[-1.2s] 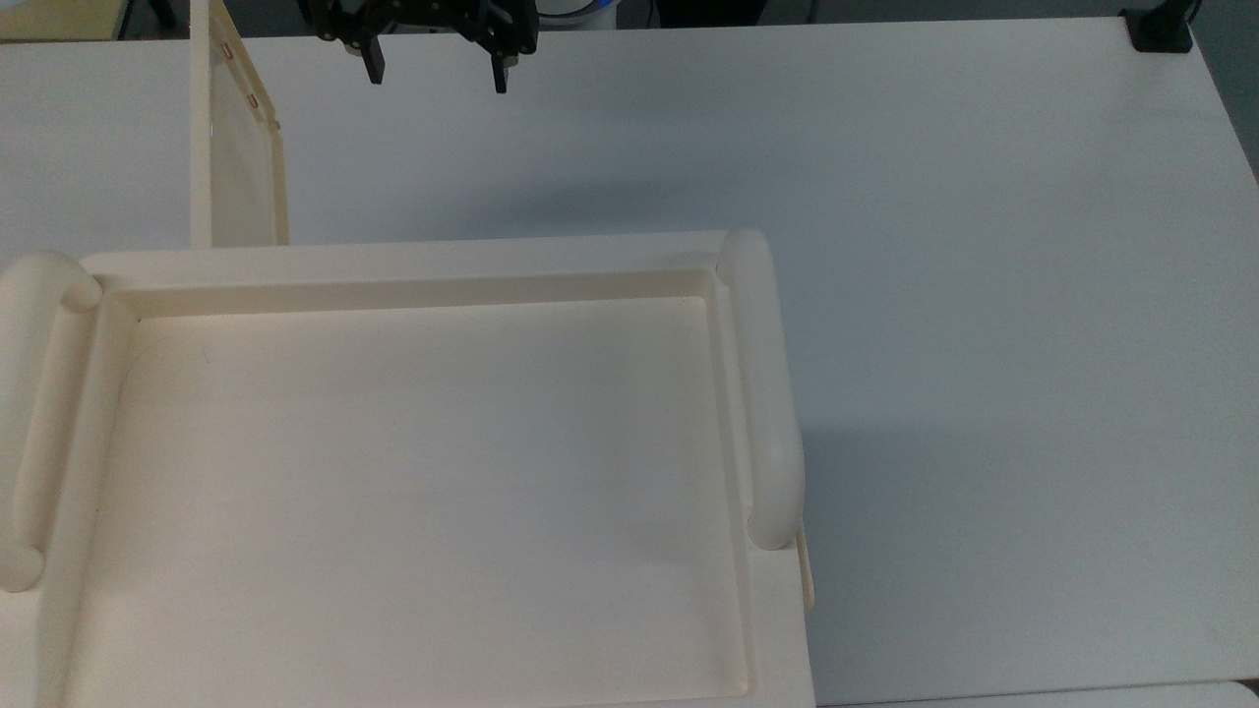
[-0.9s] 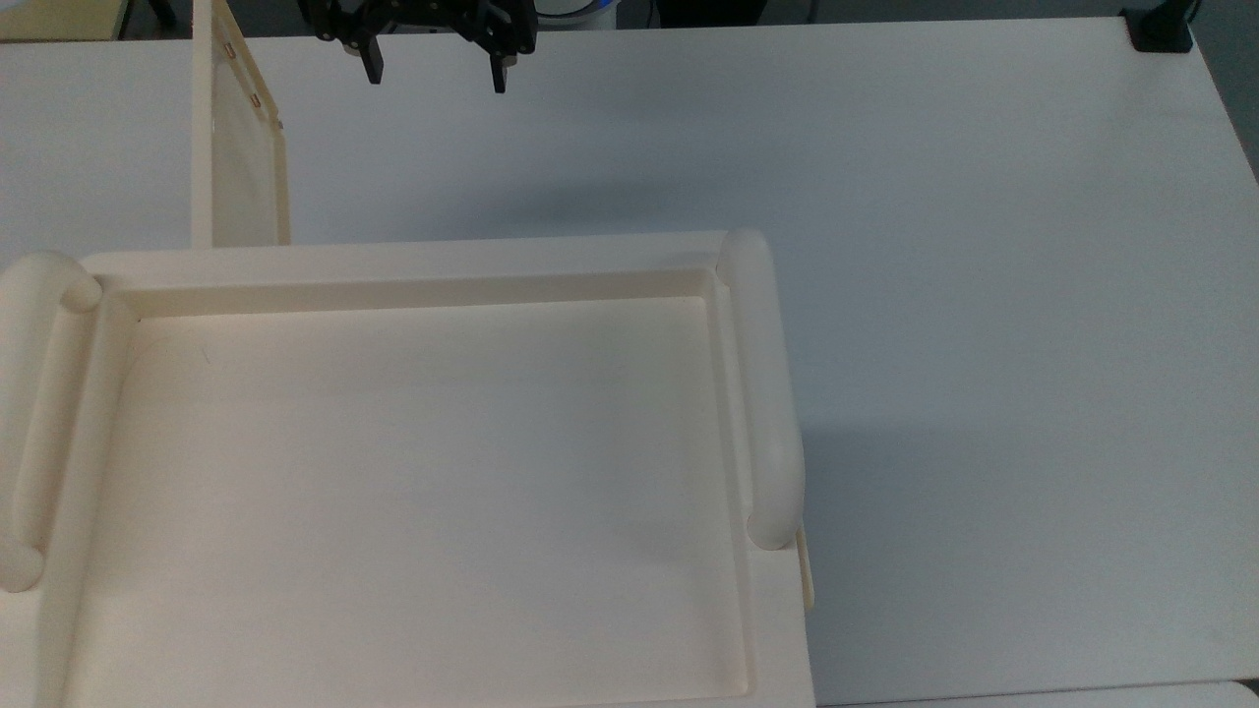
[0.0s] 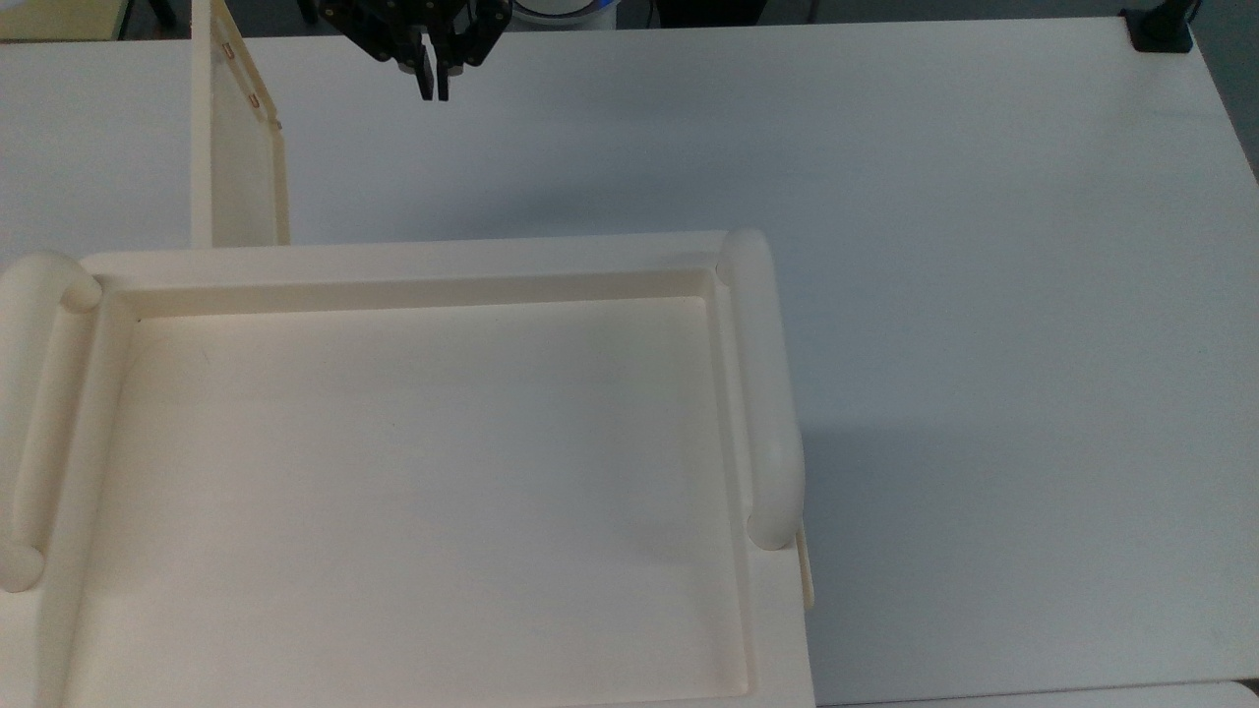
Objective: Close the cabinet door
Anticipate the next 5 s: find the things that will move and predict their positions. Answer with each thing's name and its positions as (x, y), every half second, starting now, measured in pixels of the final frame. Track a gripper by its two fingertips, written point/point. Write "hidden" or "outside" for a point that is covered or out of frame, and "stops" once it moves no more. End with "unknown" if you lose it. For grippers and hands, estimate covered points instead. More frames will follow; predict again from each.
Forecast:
cream cabinet door: (240, 173) (240, 173) (240, 173) (240, 173) (254, 174) (380, 211) hidden hidden hidden hidden hidden
gripper: (433, 93)/(446, 94) (399, 65)/(400, 65) (208, 9)/(209, 9) (65, 29)/(66, 29) (117, 77)/(119, 77) (306, 153)/(307, 153) (363, 283)/(365, 283) (382, 309)/(383, 309) (381, 315)/(383, 315) (420, 234)/(421, 234) (472, 95)/(476, 95)

